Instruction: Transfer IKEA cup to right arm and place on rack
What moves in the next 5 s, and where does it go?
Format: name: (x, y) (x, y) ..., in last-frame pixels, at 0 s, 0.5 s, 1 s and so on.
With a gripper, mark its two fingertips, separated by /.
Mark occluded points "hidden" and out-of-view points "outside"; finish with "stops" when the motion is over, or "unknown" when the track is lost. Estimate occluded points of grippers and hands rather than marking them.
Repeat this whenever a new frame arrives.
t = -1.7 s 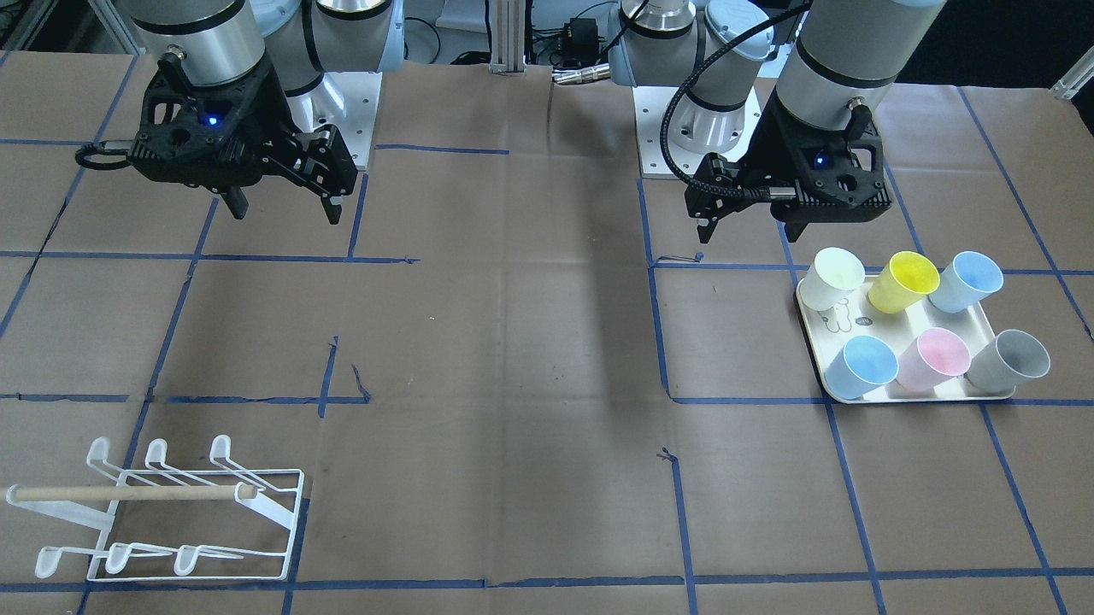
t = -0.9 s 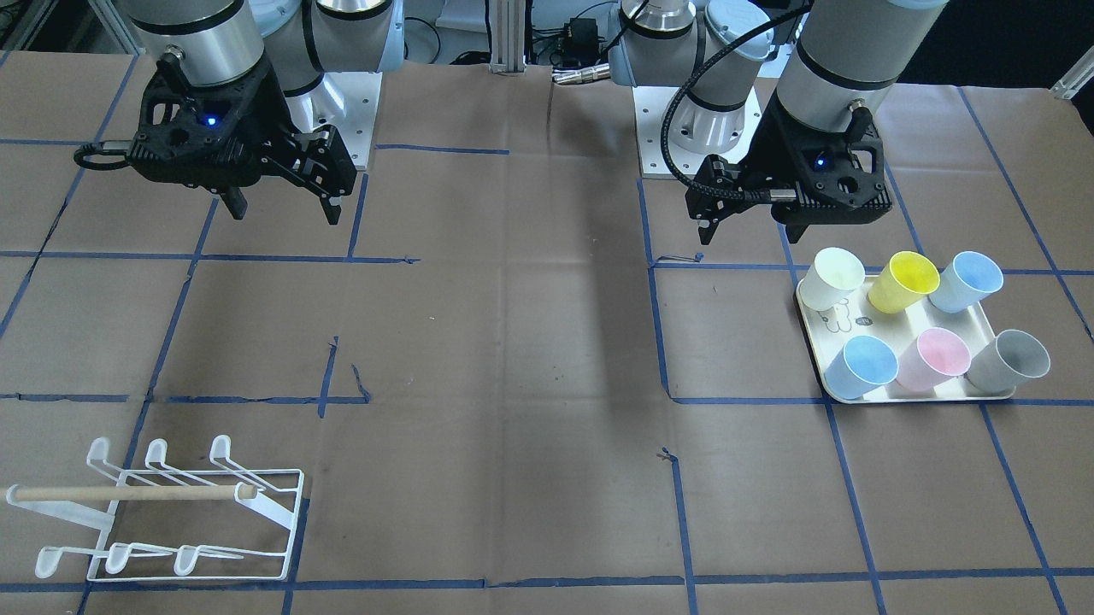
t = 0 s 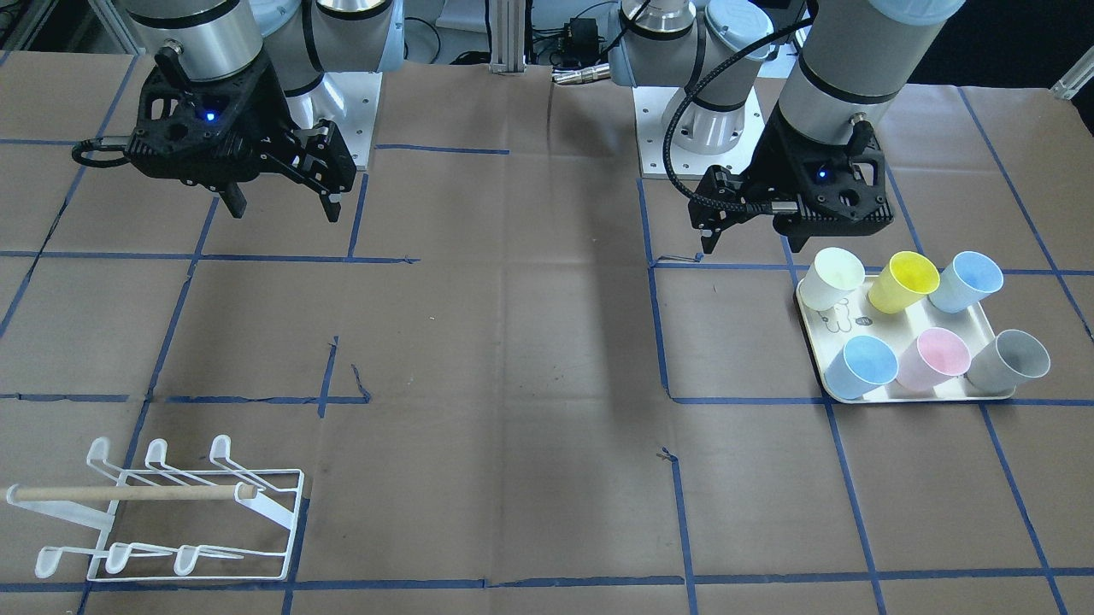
light blue cup: (860, 367) (860, 367) (860, 367) (860, 367) (860, 367) (860, 367) (860, 367) (862, 368) (877, 370) (896, 371) (932, 357)
robot's left gripper: (790, 247)/(711, 248) (857, 262)/(778, 262) (946, 263)/(871, 263) (948, 290)/(876, 291) (915, 326)/(849, 327) (887, 351)/(825, 350) (870, 352)/(812, 352) (870, 354)/(815, 355) (852, 360)/(840, 361) (881, 356)/(879, 356) (907, 339)/(905, 339)
robot's right gripper: (333, 215)/(247, 212) (337, 218)/(252, 216) (357, 242)/(273, 244) (400, 266)/(323, 278) (431, 268)/(374, 285) (424, 240)/(401, 267) (415, 229)/(407, 256) (417, 238)/(410, 263) stops

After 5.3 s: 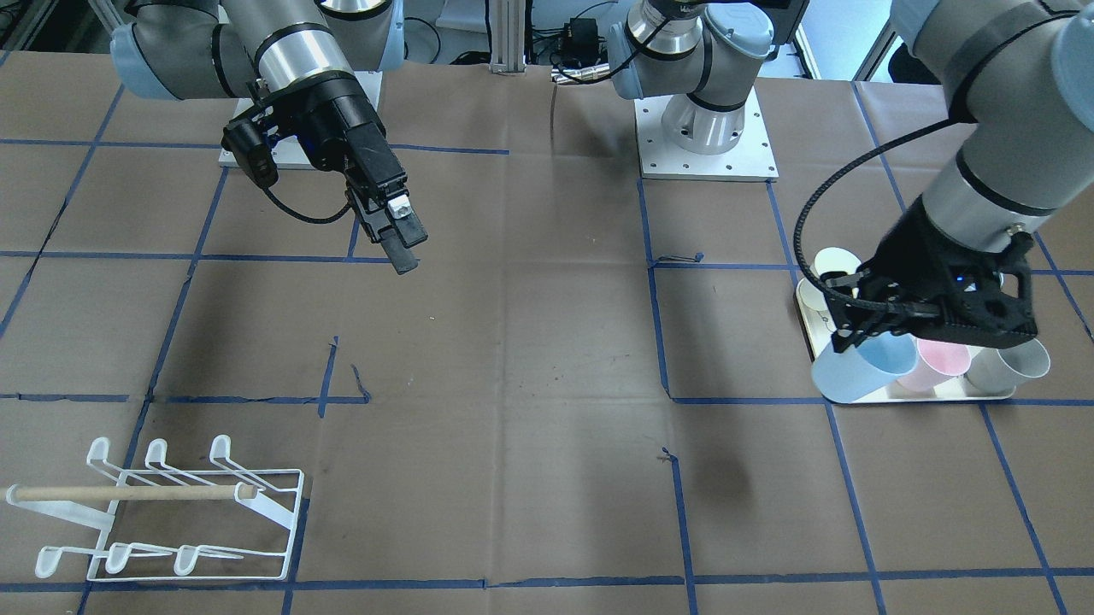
light blue cup: (863, 366) (745, 383) (645, 382) (594, 338) (563, 313) (548, 301) stops
robot's left gripper: (842, 345)/(840, 345) (718, 354)/(716, 353) (623, 342)/(621, 340) (577, 292)/(576, 290) (557, 271)/(556, 269) (545, 264)/(544, 262) stops
robot's right gripper: (417, 245)/(410, 269) (417, 244)/(410, 269) (417, 245)/(410, 269) (413, 246)/(413, 267) (428, 245)/(430, 262) (467, 245)/(467, 251) (479, 260)/(478, 262) (508, 288)/(501, 286) (520, 310)/(511, 305) (534, 318)/(522, 311) (533, 320)/(521, 313)

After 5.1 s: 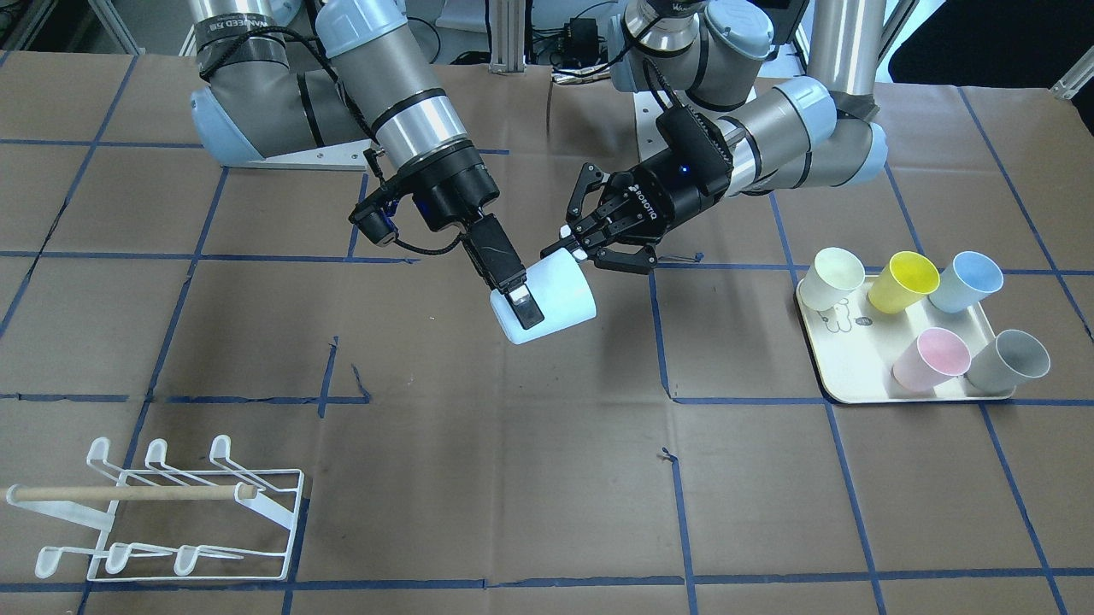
light blue cup: (545, 299) (546, 298) (546, 298) (542, 302) (436, 354) (310, 412) (175, 462) (136, 498) (136, 529) (138, 555) (156, 557)
robot's left gripper: (544, 262)/(543, 260) (544, 262)/(543, 260) (557, 277)/(540, 251) (606, 300)/(556, 231) (705, 342)/(643, 279) (776, 411)/(703, 380) (777, 397)/(701, 393) (798, 292)/(720, 298) (829, 241)/(748, 245) (893, 220)/(820, 217) (907, 213)/(844, 208)
robot's right gripper: (533, 321)/(521, 313) (536, 326)/(527, 320) (537, 324)/(528, 319) (535, 328)/(527, 323) (450, 380)/(452, 374) (280, 438)/(273, 441) (166, 483)/(119, 484) (91, 535)/(19, 524) (111, 572)/(40, 560) (147, 584)/(80, 573) (167, 582)/(102, 572)

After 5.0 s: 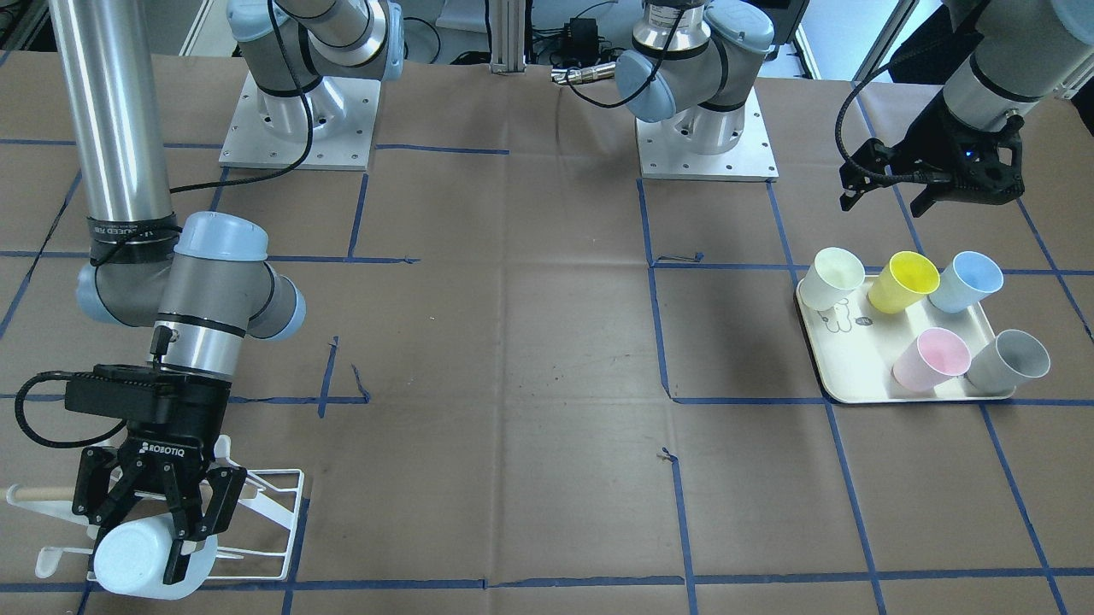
light blue cup: (156, 557) (173, 560) (190, 563) (205, 565) stops
white cup: (831, 278) (831, 278) (831, 278) (832, 279) (839, 283) (868, 288) (891, 306) (826, 356) (739, 371) (651, 356) (592, 330)
robot's left gripper: (907, 213)/(844, 208) (875, 247)/(816, 243) (834, 273)/(780, 270) (832, 275)/(781, 273) (832, 276)/(803, 276) (841, 281)/(840, 281) (907, 285)/(905, 285) (852, 342)/(850, 342) (716, 345)/(714, 344) (639, 317)/(637, 315) (583, 293)/(582, 291)
robot's right gripper: (167, 582)/(102, 572) (194, 571)/(119, 560) (205, 566)/(115, 552) (220, 526)/(118, 517) (342, 388)/(235, 396) (437, 267)/(355, 297) (448, 224)/(411, 265) (438, 218)/(424, 259) (436, 220)/(423, 259) (434, 233)/(431, 265) (436, 250)/(451, 269)

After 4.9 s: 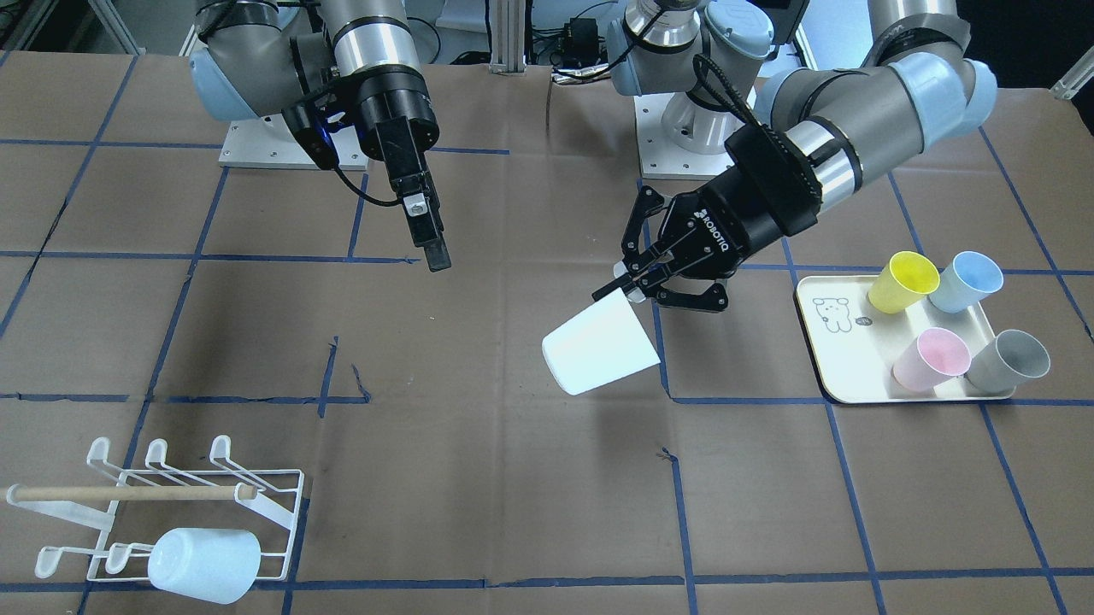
white cup: (602, 343) (569, 297) (544, 277) (525, 263) (525, 263) (525, 263) (525, 263) (526, 262) (526, 262) (514, 269) (497, 280)
robot's left gripper: (596, 303)/(595, 301) (563, 263)/(562, 261) (538, 239)/(537, 237) (525, 231)/(524, 229) (525, 230)/(524, 229) (525, 231)/(524, 229) (525, 231)/(524, 229) (525, 231)/(524, 229) (527, 235)/(522, 225) (538, 248)/(518, 211) (585, 273)/(542, 202)
robot's right gripper: (429, 247)/(442, 269) (469, 255)/(480, 266) (484, 264)/(492, 267) (494, 264)/(501, 266) (499, 270)/(505, 270) (511, 276)/(514, 274) (512, 278)/(515, 277) (514, 281)/(517, 280) (515, 281)/(517, 280) (516, 283)/(517, 282) (484, 301)/(489, 300)

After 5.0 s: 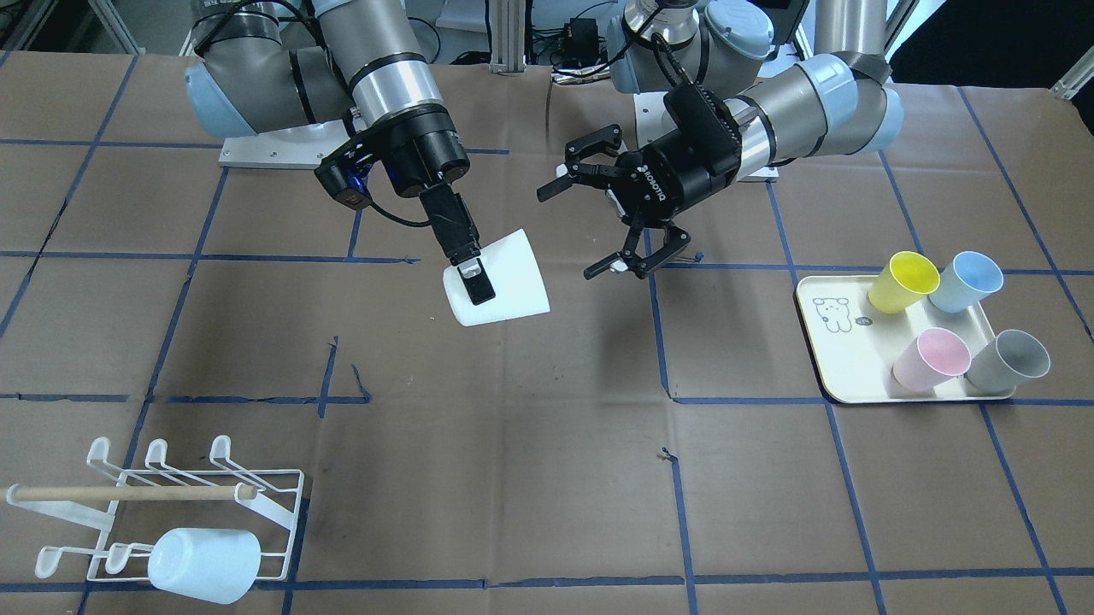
white cup: (497, 280) (397, 322) (293, 367) (184, 419) (74, 472) (29, 511) (11, 545) (8, 559) (29, 551) (55, 556) (80, 560)
robot's left gripper: (585, 273)/(542, 202) (719, 329)/(657, 265) (815, 401)/(742, 369) (777, 355)/(704, 349) (776, 258)/(701, 259) (768, 227)/(693, 230) (771, 237)/(695, 236) (779, 244)/(701, 242) (781, 245)/(703, 244) (781, 245)/(703, 243) (790, 246)/(711, 245)
robot's right gripper: (484, 301)/(489, 300) (400, 339)/(407, 338) (288, 378)/(285, 376) (183, 422)/(152, 410) (67, 491)/(11, 472) outside outside outside (13, 581)/outside (30, 578)/outside (33, 585)/outside

